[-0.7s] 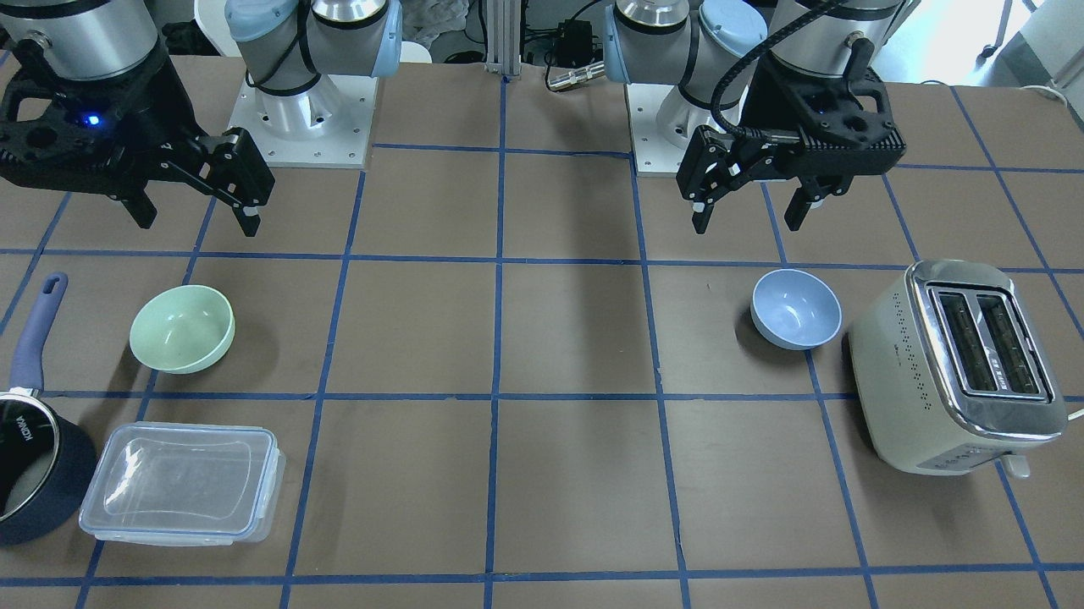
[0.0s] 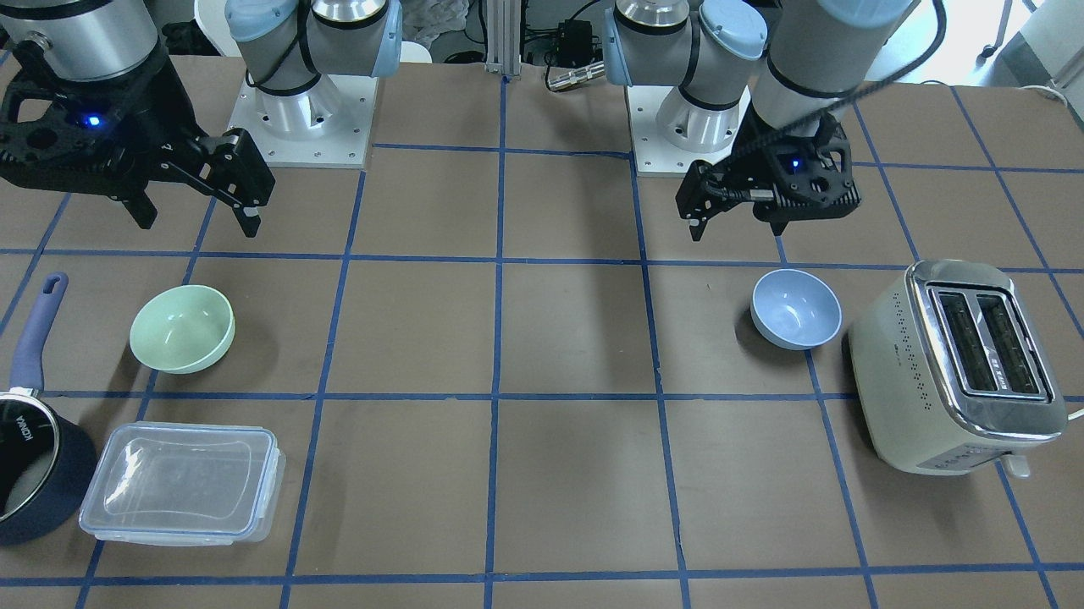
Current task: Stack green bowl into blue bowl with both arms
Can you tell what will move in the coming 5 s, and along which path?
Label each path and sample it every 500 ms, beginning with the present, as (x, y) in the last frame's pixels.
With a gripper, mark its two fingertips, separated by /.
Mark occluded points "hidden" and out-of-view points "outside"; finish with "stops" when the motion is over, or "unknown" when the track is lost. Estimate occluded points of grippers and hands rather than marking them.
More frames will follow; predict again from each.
green bowl: (181, 328) (181, 328) (181, 328) (181, 328) (181, 328) (181, 328) (181, 328) (181, 328) (186, 330) (199, 338) (294, 338)
blue bowl: (796, 310) (796, 310) (792, 308) (785, 304) (746, 301) (683, 305) (606, 330) (529, 354) (505, 362) stops
robot's left gripper: (772, 229)/(698, 234) (783, 283)/(726, 292) (773, 302)/(726, 308) (746, 306)/(738, 307) (653, 306)/(650, 307) (523, 324)/(520, 325) (482, 356)/(479, 357) (516, 364)/(467, 378) (665, 313)/(583, 322) (842, 238)/(752, 239) (878, 219)/(790, 223)
robot's right gripper: (252, 229)/(157, 222) (251, 230)/(157, 223) (250, 231)/(155, 224) (245, 232)/(151, 224) (212, 227)/(119, 214) (139, 239)/(56, 220) (141, 288)/(74, 272) (171, 327)/(112, 315) (167, 332)/(136, 328) (151, 334)/(148, 334) (239, 338)/(236, 338)

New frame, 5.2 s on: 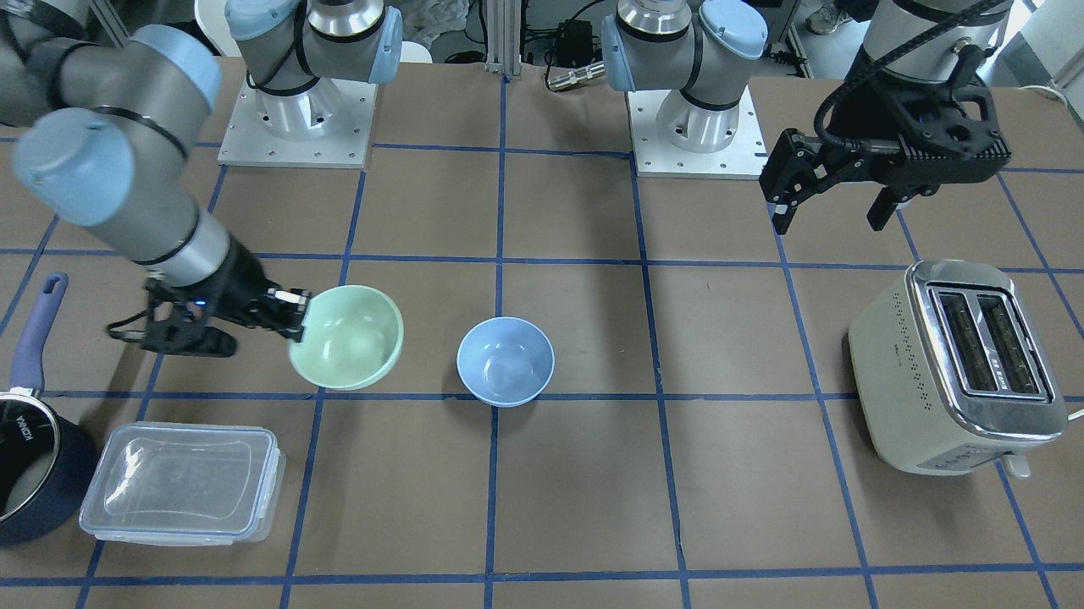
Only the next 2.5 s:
green bowl: (345, 337) (408, 345) (471, 353) (505, 357) stops
robot's left gripper: (863, 224)/(776, 229) (830, 226)/(744, 233) stops
robot's right gripper: (331, 330)/(328, 330) (463, 325)/(460, 325) (464, 343)/(461, 343) (466, 346)/(427, 341) (379, 297)/(300, 286) (270, 227)/(177, 220)

